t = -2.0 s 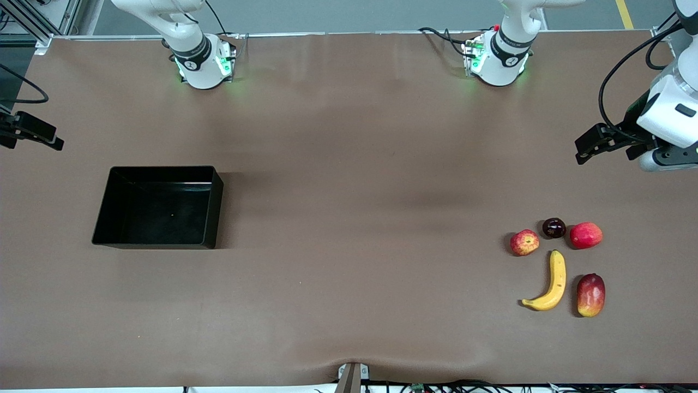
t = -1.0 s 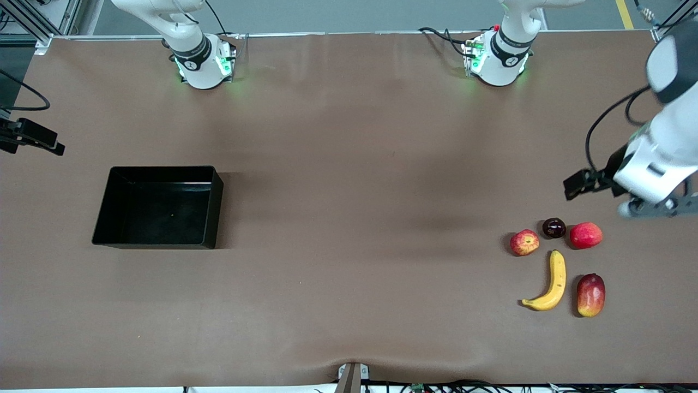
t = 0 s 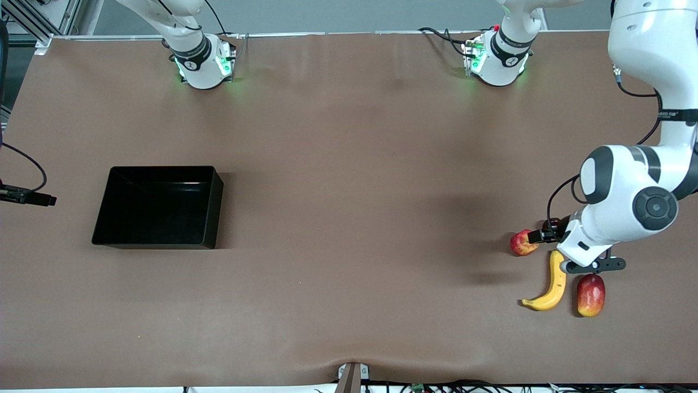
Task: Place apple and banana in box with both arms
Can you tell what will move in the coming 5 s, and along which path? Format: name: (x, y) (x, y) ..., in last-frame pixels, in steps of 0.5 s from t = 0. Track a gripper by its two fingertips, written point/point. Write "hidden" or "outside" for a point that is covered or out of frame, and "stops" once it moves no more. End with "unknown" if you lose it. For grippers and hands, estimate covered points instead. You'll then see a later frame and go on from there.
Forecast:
black box: (158, 207) (158, 207) (158, 207) (157, 207) (155, 206) (164, 196) (222, 196) (291, 211) (341, 215) (350, 216) (350, 216)
red-yellow apple: (525, 242) (525, 242) (525, 242) (527, 244) (534, 250) (535, 245) (512, 239) (494, 232) (480, 228) (463, 223) (431, 216)
robot's left gripper: (532, 241)/(565, 237) (523, 241)/(554, 237) (515, 243)/(545, 239) (518, 243)/(539, 240) (524, 248)/(547, 246) (525, 242)/(550, 240) (504, 236)/(529, 235) (485, 228)/(510, 226) (470, 224)/(495, 221) (456, 220)/(480, 216) (408, 209)/(432, 204)
robot's right gripper: (16, 194)/(52, 201) (40, 206)/(74, 207) (72, 207)/(100, 208) (95, 207)/(109, 207) (105, 205)/(107, 205) (109, 198)/(111, 198) (163, 202)/(165, 202) (234, 209)/(236, 209) (290, 214)/(291, 214) (295, 211)/(306, 211) (243, 212)/(274, 214)

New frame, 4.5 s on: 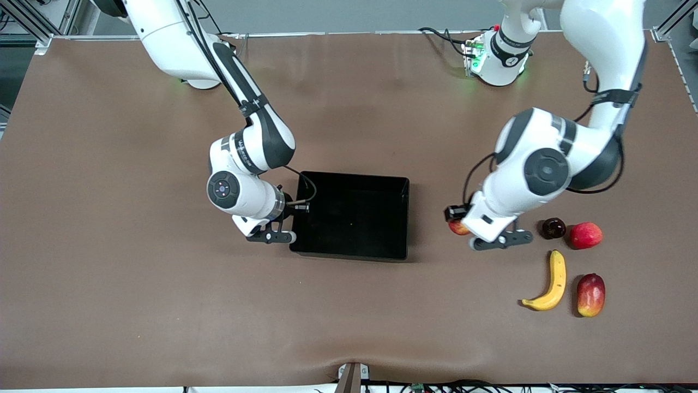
red-yellow apple: (461, 223) (428, 215) (395, 208) (377, 204) (374, 203) (373, 202) hidden (373, 202) stops
robot's left gripper: (452, 219)/(477, 215) (402, 209)/(426, 204) (370, 205)/(393, 203) (364, 201)/(386, 200) (362, 199)/(383, 198) (358, 205)/(388, 205) (395, 228)/(429, 228) (493, 253)/(529, 253) (534, 274)/(570, 276) (543, 281)/(577, 286) (542, 279)/(572, 284)
robot's right gripper: (294, 212)/(307, 213) (233, 211)/(264, 214) (131, 204)/(168, 212) (49, 186)/(88, 194) (23, 156)/(63, 164) (20, 148)/(61, 152) (18, 142)/(59, 146) (16, 142)/(57, 146) (16, 142)/(57, 146) (12, 143)/(54, 146) (8, 142)/(51, 145)

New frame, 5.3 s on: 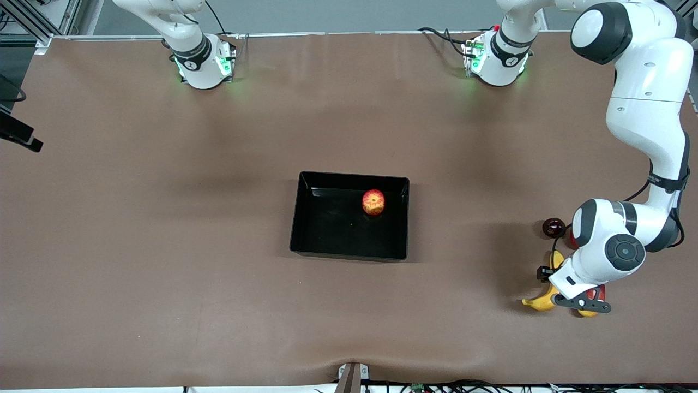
yellow banana: (551, 284) (504, 272) (457, 259) (410, 247) (362, 227) (333, 217) (335, 223) stops
robot's left gripper: (543, 280)/(568, 284) (546, 284)/(558, 286) (506, 274)/(518, 277) (415, 242)/(428, 243) (352, 212)/(364, 212) (333, 211)/(344, 211) (336, 219)/(347, 219) (335, 221)/(346, 221) (328, 223)/(350, 222) (381, 236)/(417, 230) (458, 235)/(499, 226)

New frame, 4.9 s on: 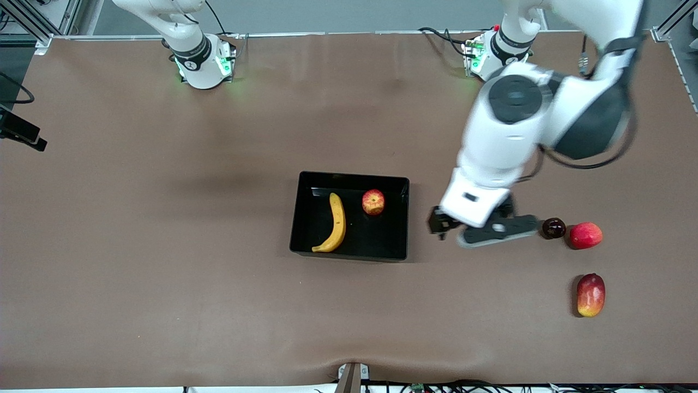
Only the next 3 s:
robot's left gripper: (443, 236)/(484, 228) (521, 220)/(566, 214) (568, 192)/(616, 190) (580, 173)/(630, 172) (586, 152)/(636, 152) (583, 143)/(632, 144) (582, 143)/(630, 144)

